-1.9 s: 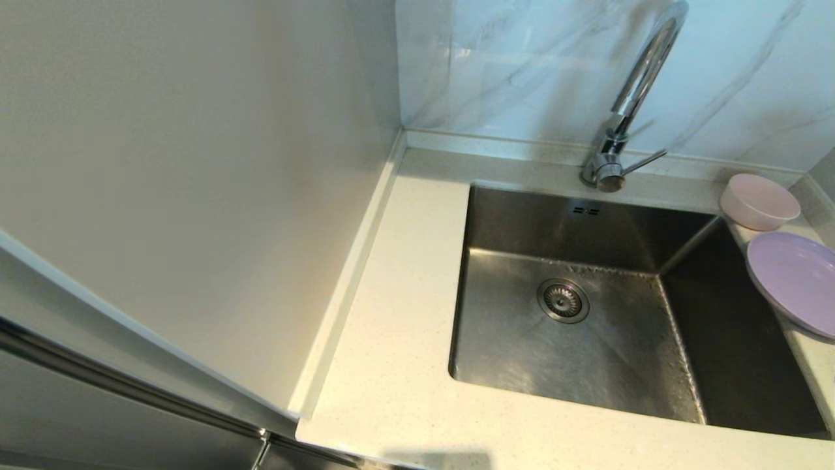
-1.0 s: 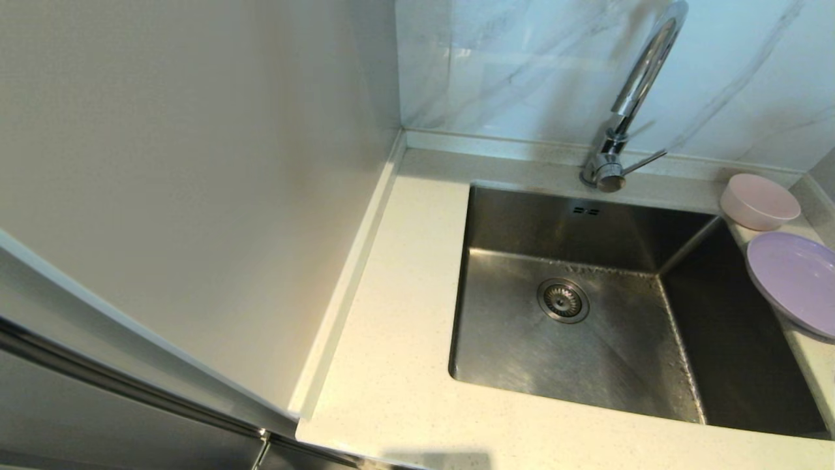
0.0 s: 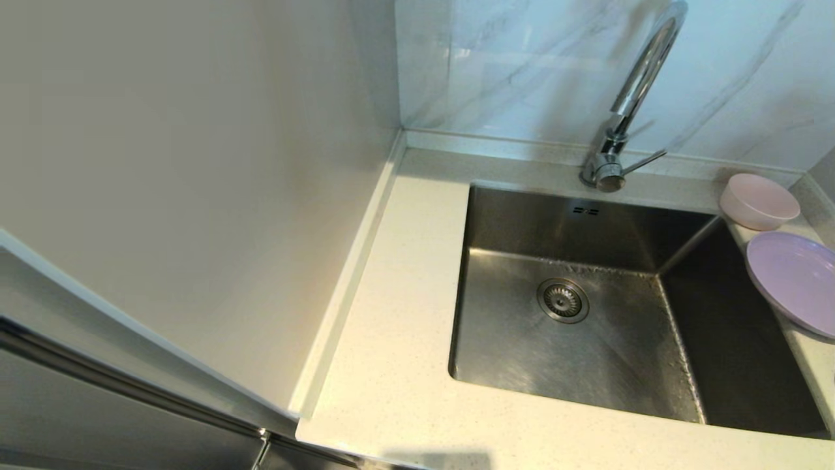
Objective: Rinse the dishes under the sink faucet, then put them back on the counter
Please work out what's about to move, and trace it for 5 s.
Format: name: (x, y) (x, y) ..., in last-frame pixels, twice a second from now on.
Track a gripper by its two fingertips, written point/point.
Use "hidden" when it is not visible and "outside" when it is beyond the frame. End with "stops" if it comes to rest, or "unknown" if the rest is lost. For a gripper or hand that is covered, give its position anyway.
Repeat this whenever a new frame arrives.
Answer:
robot's right gripper: outside outside (807, 157)/(809, 158) (746, 115)/(747, 116) (692, 133)/(693, 133) (671, 130)/(672, 131) (673, 146)/(674, 147) (682, 158)/(684, 158) (690, 128)/(692, 129) (674, 149)/(675, 150) (667, 168)/(668, 169)

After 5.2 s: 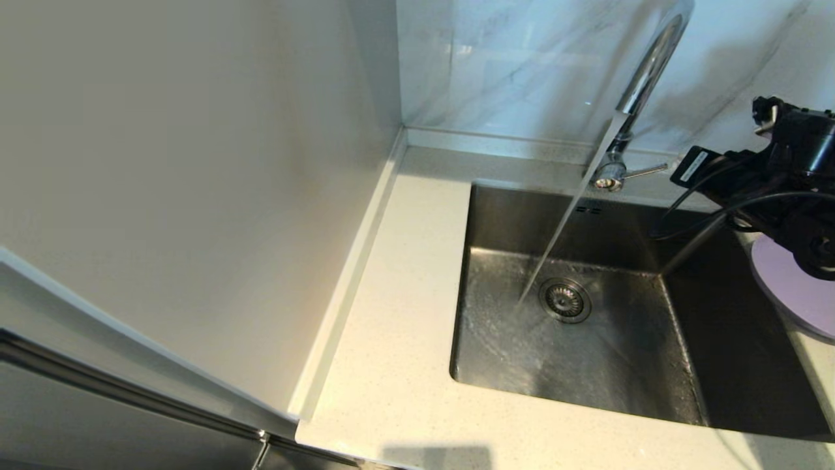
white bowl: hidden hidden hidden hidden hidden hidden hidden hidden hidden (716, 309) (623, 258)
robot's right gripper: (684, 164)/(685, 164) (775, 197)/(776, 198) (818, 276)/(820, 277) outside outside outside outside outside (833, 389)/(834, 388) (691, 323)/(692, 322) (593, 264)/(594, 263)

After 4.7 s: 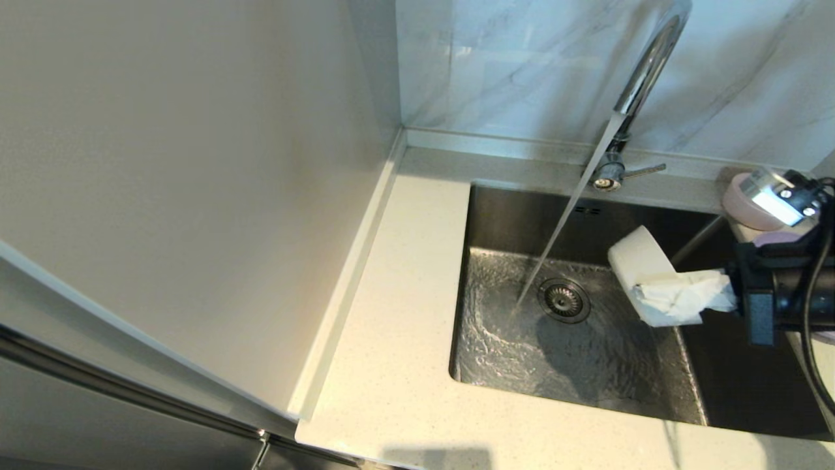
white bowl: (652, 275) (597, 243) (582, 223) (603, 219) (657, 223) (701, 217) (740, 197) (744, 202) (762, 226) (792, 254) (823, 282)
robot's right gripper: (638, 292)/(639, 291) (574, 250)/(575, 249) (564, 231)/(565, 230) (577, 220)/(578, 220) (638, 223)/(639, 222) (682, 202)/(683, 203) (767, 146)/(765, 148) (764, 157)/(762, 159) (784, 142)/(781, 145) outside (814, 223)/(816, 225)

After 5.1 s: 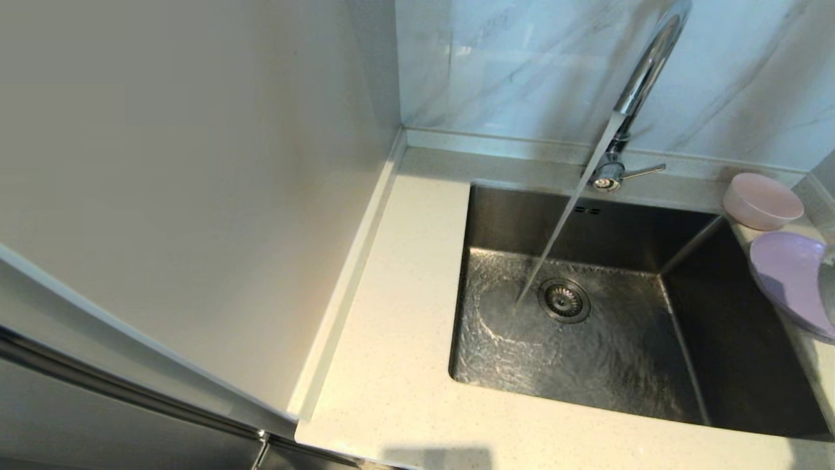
robot's right gripper: (830, 260)/(833, 261) outside outside outside outside outside outside outside outside outside outside

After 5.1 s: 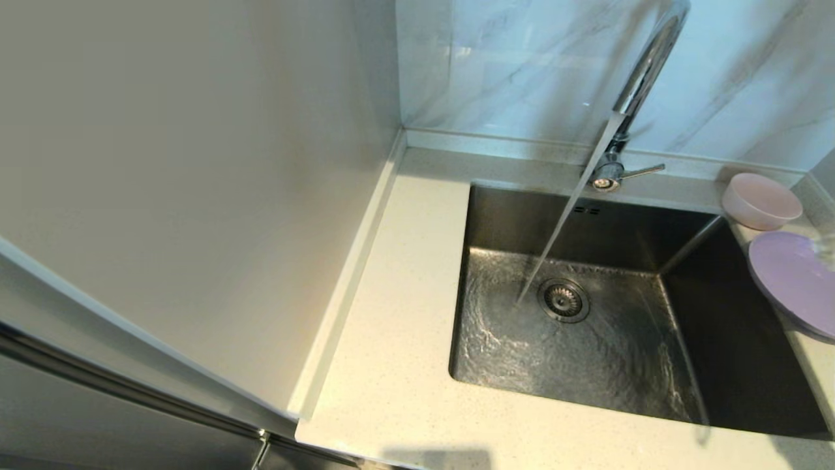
robot's right gripper: (819, 250)/outside (708, 162)/(792, 153) (698, 166)/(776, 156) (705, 183)/(782, 174) (709, 188)/(782, 182) (702, 196)/(769, 203) (704, 198)/(771, 207) (706, 200)/(772, 209) (709, 203)/(776, 213) (710, 209)/(775, 219) (729, 213)/(756, 218)

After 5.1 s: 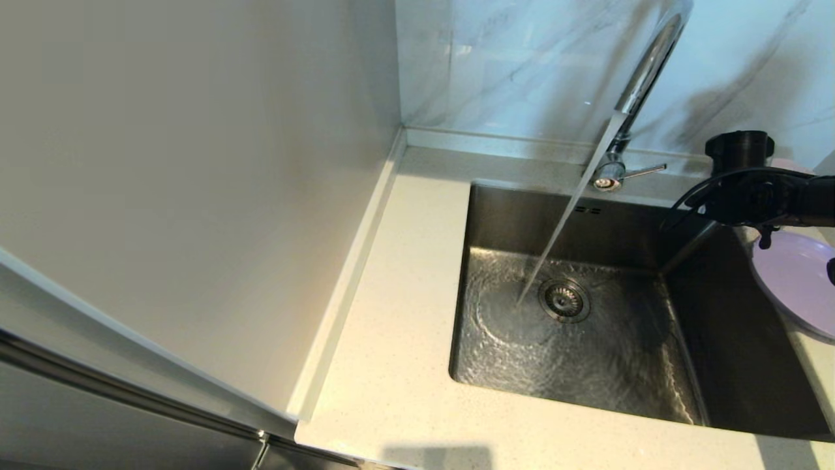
robot's right gripper: (736, 214)/(749, 216) (749, 196)/(751, 196) (773, 162)/(775, 162) (773, 175)/(774, 175) (759, 193)/(760, 193) (766, 185)/(768, 185) (769, 191)/(770, 191) (777, 199)/(779, 199) (760, 205)/(762, 206) (765, 195)/(766, 196) (788, 165)/(790, 166)

